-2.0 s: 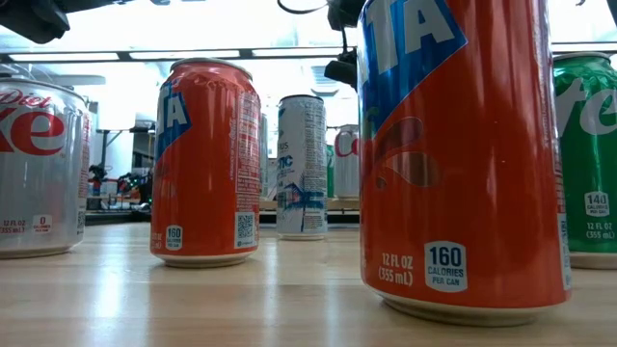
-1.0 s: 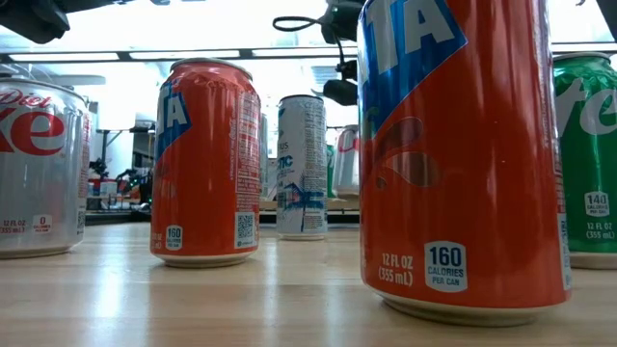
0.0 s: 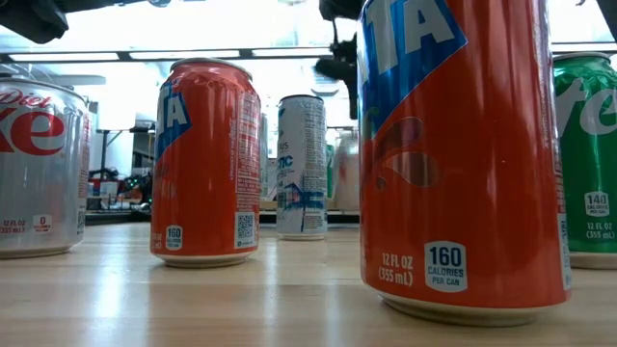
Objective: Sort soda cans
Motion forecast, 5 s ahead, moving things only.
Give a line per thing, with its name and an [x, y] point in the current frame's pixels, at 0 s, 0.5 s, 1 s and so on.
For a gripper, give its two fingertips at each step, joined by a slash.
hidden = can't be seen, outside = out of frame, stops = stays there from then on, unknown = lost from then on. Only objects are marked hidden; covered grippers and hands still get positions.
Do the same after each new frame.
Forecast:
silver Diet Coke can: [354, 172] [375, 208] [377, 208] [376, 208] [376, 208] [374, 208] [372, 207] hidden hidden hidden [381, 206]
robot's right gripper: [353, 119]/[353, 119] [385, 118]/[385, 118] [380, 94]/[400, 104] [365, 149]/[419, 160] [353, 185]/[406, 189] [347, 194]/[401, 196] [354, 206]/[404, 204] [359, 195]/[405, 195] [373, 170]/[423, 172] [381, 189]/[432, 189] [399, 222]/[449, 215]

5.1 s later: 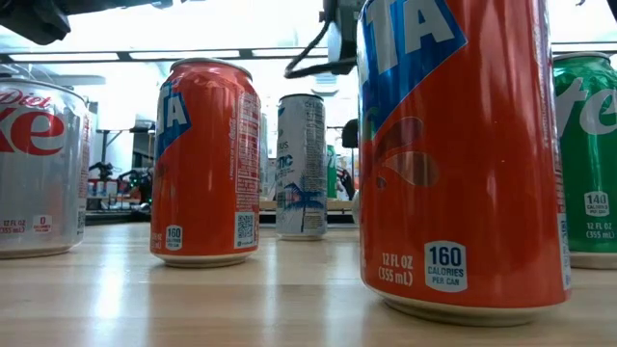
silver Diet Coke can: [381, 206] hidden hidden [380, 17] [375, 14] [372, 11] [371, 11] hidden hidden hidden hidden
robot's left gripper: outside outside outside outside outside [331, 4]/outside [338, 8]/outside [355, 5]/outside outside outside outside
robot's right gripper: [407, 229]/[456, 220] [431, 242]/[463, 232] [431, 148]/[454, 148] [394, 73]/[409, 64] [379, 65]/[386, 49] [379, 66]/[384, 47] [379, 66]/[383, 47] [377, 66]/[380, 48] [372, 46]/[379, 25] outside outside

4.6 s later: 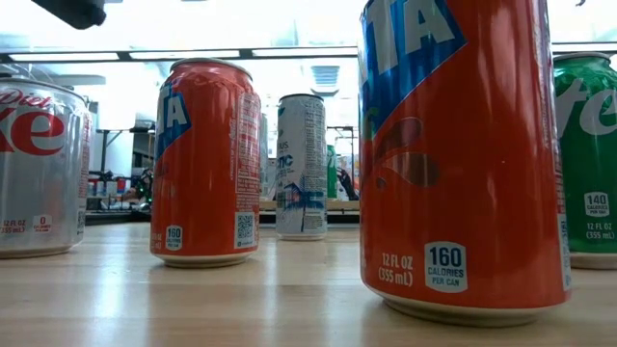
silver Diet Coke can: hidden hidden hidden hidden hidden hidden hidden [365, 85] [356, 114] [353, 133] [355, 147]
robot's right gripper: outside outside outside outside outside outside outside [340, 71]/[365, 84] [337, 114]/[366, 122] [332, 124]/[361, 131] [336, 133]/[366, 140]

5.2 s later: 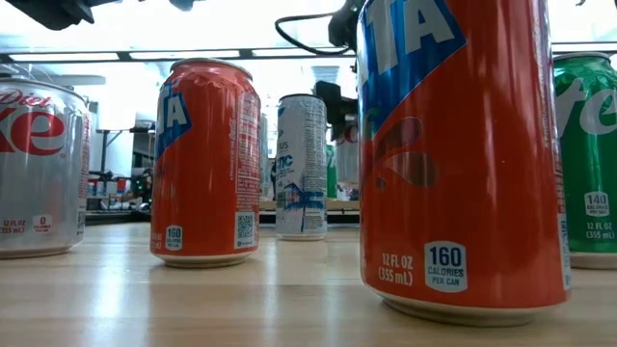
silver Diet Coke can: [356, 152] [360, 153] [360, 161] stops
robot's right gripper: [336, 140]/[367, 146] [341, 140]/[372, 147] [338, 148]/[371, 155] [341, 149]/[375, 155] [341, 149]/[375, 155] [340, 148]/[374, 154] [340, 146]/[374, 153] [331, 122]/[364, 125] [315, 88]/[346, 87] [305, 94]/[322, 101] [337, 119]/[337, 119]

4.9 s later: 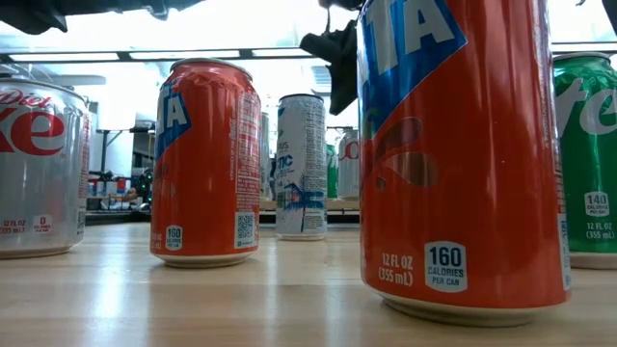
robot's right gripper: [334, 116]/[334, 116] [349, 131]/[349, 131] [362, 135]/[362, 135] [378, 131]/[379, 131] [369, 138]/[369, 138] [372, 137]/[372, 137] [367, 138]/[367, 138] [362, 149]/[362, 149] [360, 151]/[360, 151] [340, 148]/[340, 148] [347, 148]/[347, 148]

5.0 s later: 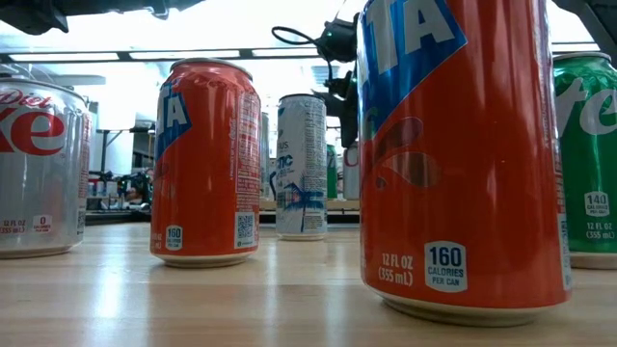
robot's right gripper: [347, 148]/[347, 148] [348, 145]/[348, 145] [369, 150]/[369, 150] [367, 149]/[367, 149] [361, 92]/[361, 92] [375, 38]/[375, 38] [383, 79]/[383, 79] [368, 82]/[368, 82] [356, 121]/[356, 121] [369, 151]/[369, 151] [364, 146]/[364, 146]

